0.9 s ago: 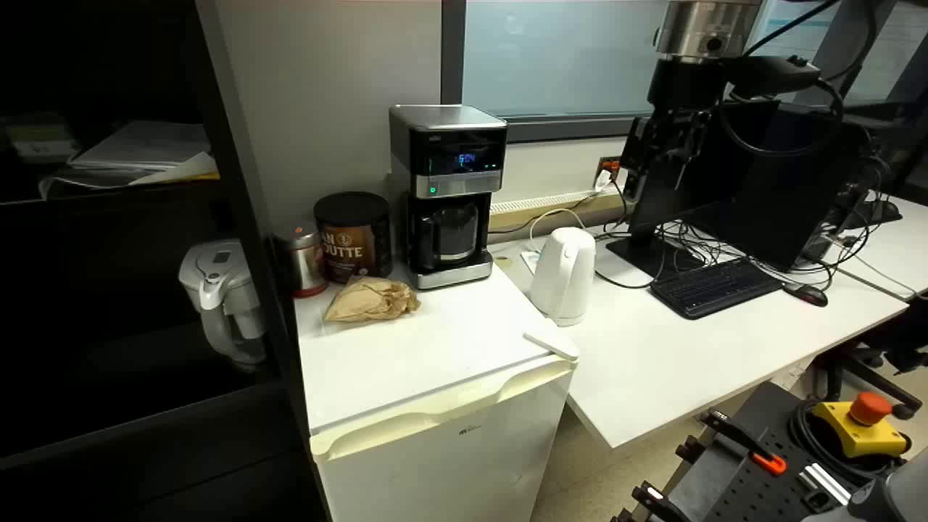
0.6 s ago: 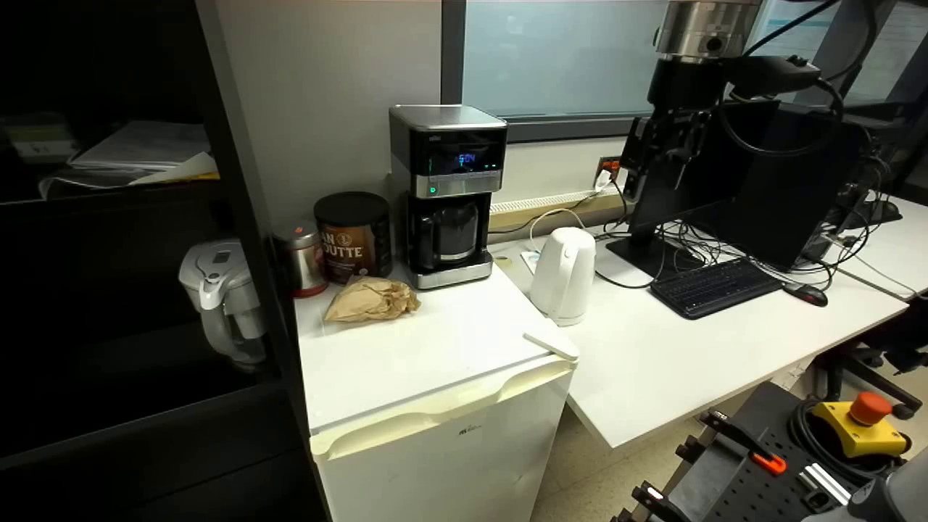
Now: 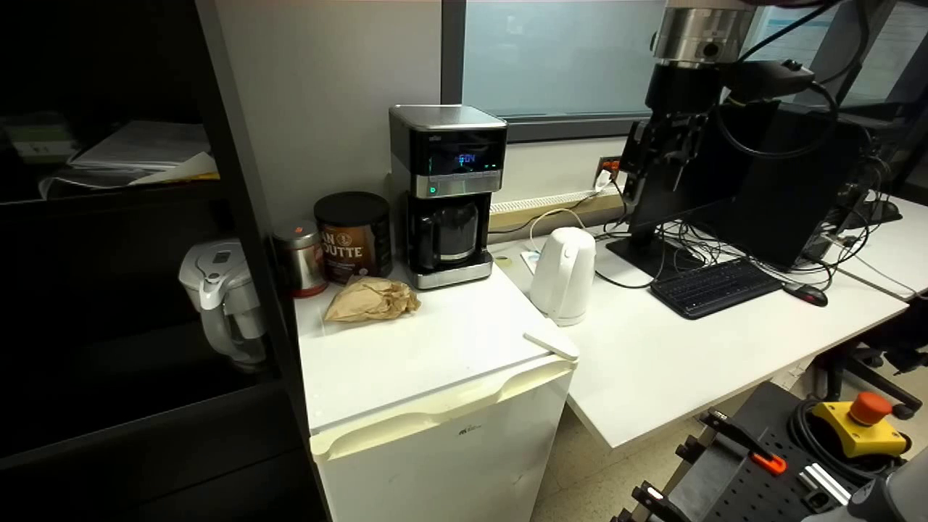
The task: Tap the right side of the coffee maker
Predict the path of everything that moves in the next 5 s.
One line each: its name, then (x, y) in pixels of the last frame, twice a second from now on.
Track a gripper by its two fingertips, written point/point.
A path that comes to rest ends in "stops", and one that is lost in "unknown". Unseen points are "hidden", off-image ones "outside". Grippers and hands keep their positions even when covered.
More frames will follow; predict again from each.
gripper: (665, 189)/(631, 202) (629, 180)/(606, 201) (586, 194)/(582, 207) (552, 190)/(552, 191) (518, 178)/(518, 179) (495, 175)/(495, 177) (485, 175)/(485, 177) (483, 186)/(483, 188) (485, 213)/(485, 215) (498, 204)/(498, 206) (518, 240)/(518, 241)

